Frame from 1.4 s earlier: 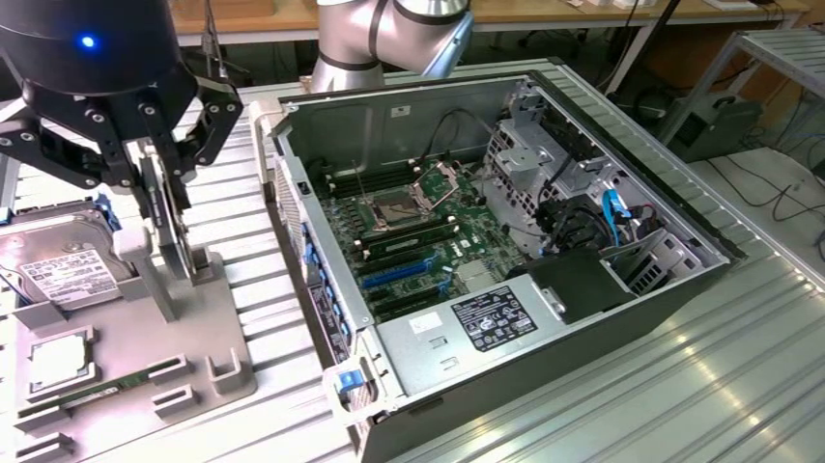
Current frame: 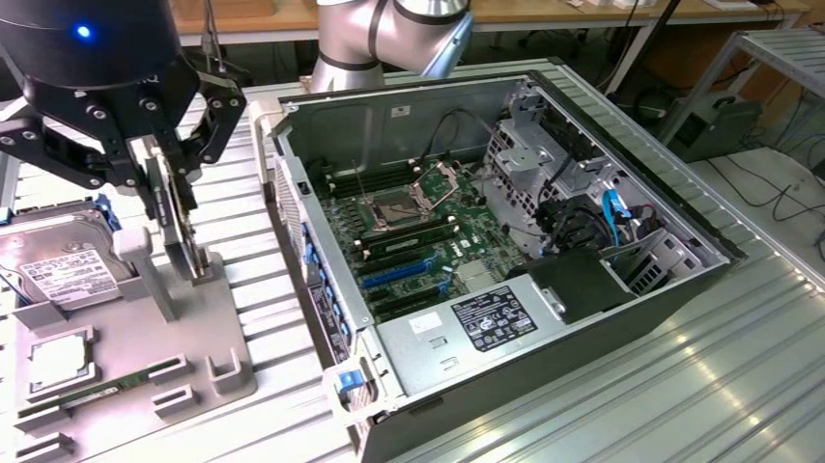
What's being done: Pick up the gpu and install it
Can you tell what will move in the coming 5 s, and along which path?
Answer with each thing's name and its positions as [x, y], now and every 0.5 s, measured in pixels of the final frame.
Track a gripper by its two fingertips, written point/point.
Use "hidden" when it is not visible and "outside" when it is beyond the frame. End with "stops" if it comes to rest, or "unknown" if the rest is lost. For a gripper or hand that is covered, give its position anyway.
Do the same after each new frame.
graphics card: [171, 208] [175, 207] [180, 205] [188, 204] [199, 200] [211, 197] [220, 191] [226, 183] [239, 180] [262, 177] [290, 174]
gripper: [185, 203]/[158, 210] [194, 200]/[168, 207] [199, 199]/[173, 205] [205, 197]/[179, 203] [208, 196]/[183, 202] [220, 193]/[195, 199] [236, 189]/[212, 195] [238, 182]/[213, 187] [253, 179]/[229, 184] [273, 175]/[250, 180] [297, 171]/[274, 176]

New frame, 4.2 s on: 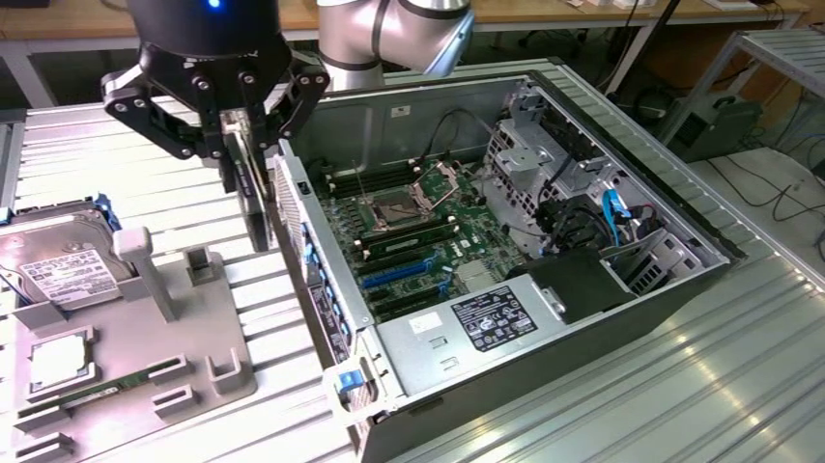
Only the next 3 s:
graphics card: [245, 179] [273, 176] [300, 172] [326, 166] [345, 162] [367, 158] [392, 154]
gripper: [260, 177]/[236, 183] [283, 173]/[260, 178] [307, 169]/[285, 174] [332, 165]/[311, 170] [350, 162]/[329, 167] [370, 159]/[350, 163] [391, 155]/[372, 159]

